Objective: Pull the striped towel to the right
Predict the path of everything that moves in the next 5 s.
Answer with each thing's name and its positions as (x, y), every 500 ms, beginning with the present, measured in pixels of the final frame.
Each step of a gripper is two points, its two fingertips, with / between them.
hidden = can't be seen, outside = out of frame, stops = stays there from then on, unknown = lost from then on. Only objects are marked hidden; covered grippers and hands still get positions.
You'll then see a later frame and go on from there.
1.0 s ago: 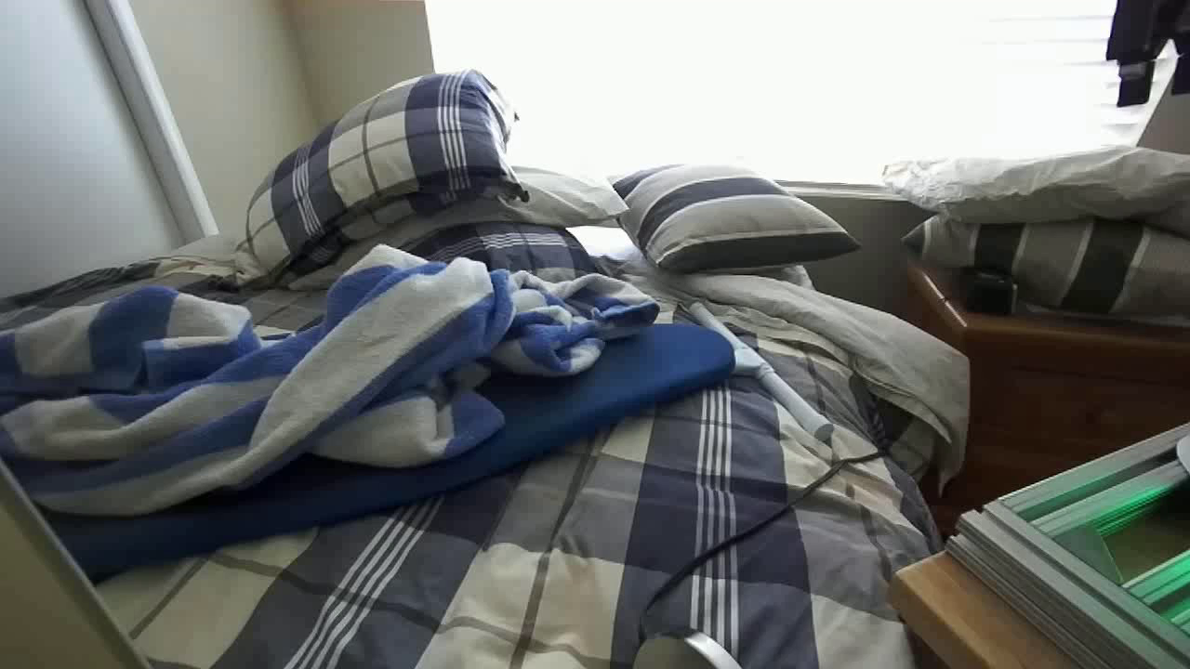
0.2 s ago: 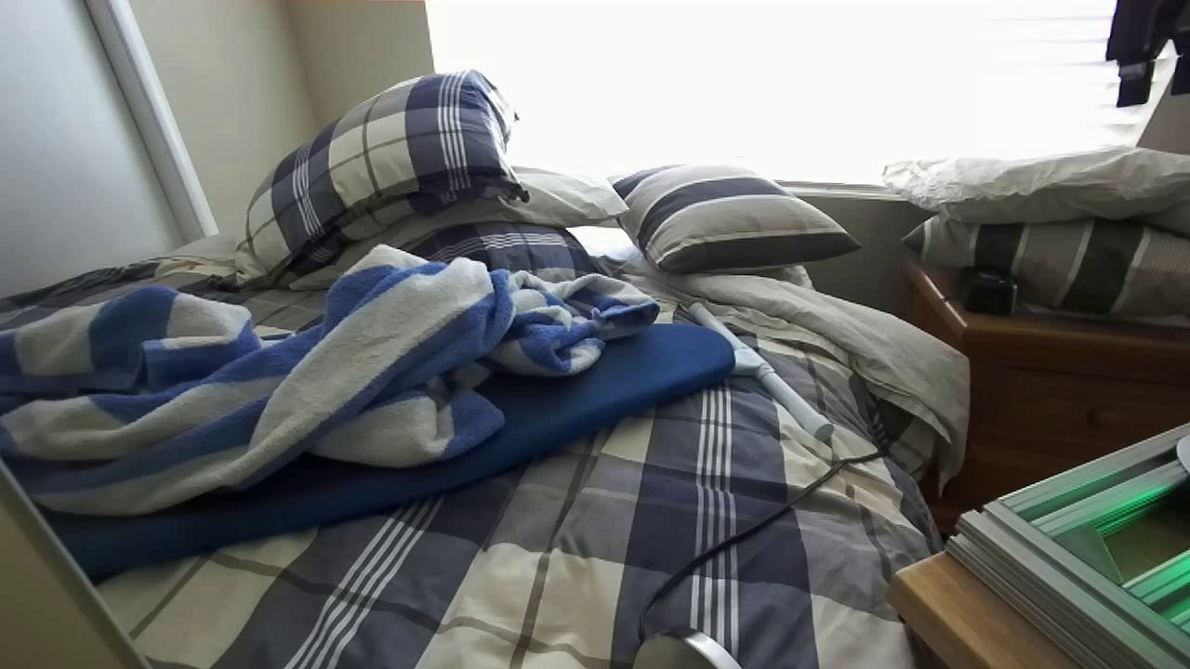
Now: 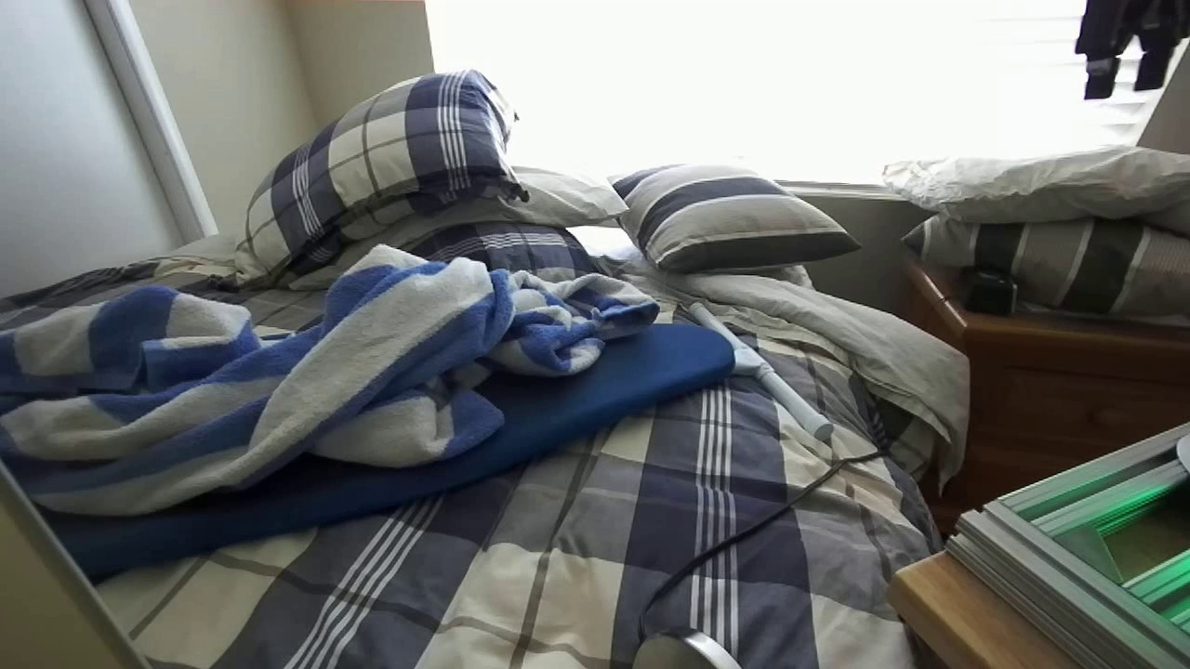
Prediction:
gripper: (1147, 90)/(1099, 101) (942, 110)/(902, 111) (855, 138)/(808, 145) (856, 139)/(809, 146) (839, 152)/(794, 159) (754, 199)/(707, 207) (712, 235)/(660, 242) (703, 235)/(651, 239) (665, 274)/(617, 268) (658, 318)/(613, 304) (638, 323)/(615, 313)

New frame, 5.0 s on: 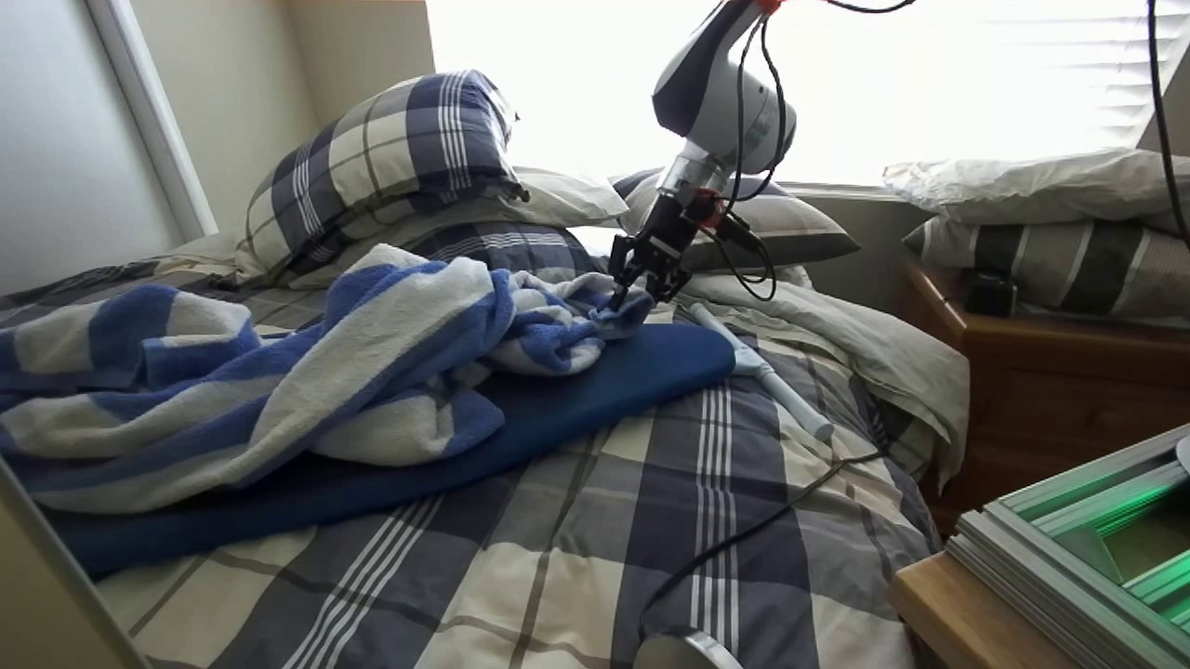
blue and white striped towel: (301, 377) (303, 375) (320, 370) (339, 365) (357, 362) (376, 359) (408, 360) (441, 362) (452, 362) stops
gripper: (638, 323)/(615, 313) (644, 310)/(640, 308) (705, 272)/(700, 271) (738, 249)/(732, 248) (743, 253)/(737, 252) (835, 236)/(830, 235) (896, 233)/(891, 232) (910, 233)/(882, 230) (870, 207)/(806, 210) (829, 170)/(756, 173) (833, 172)/(757, 177)

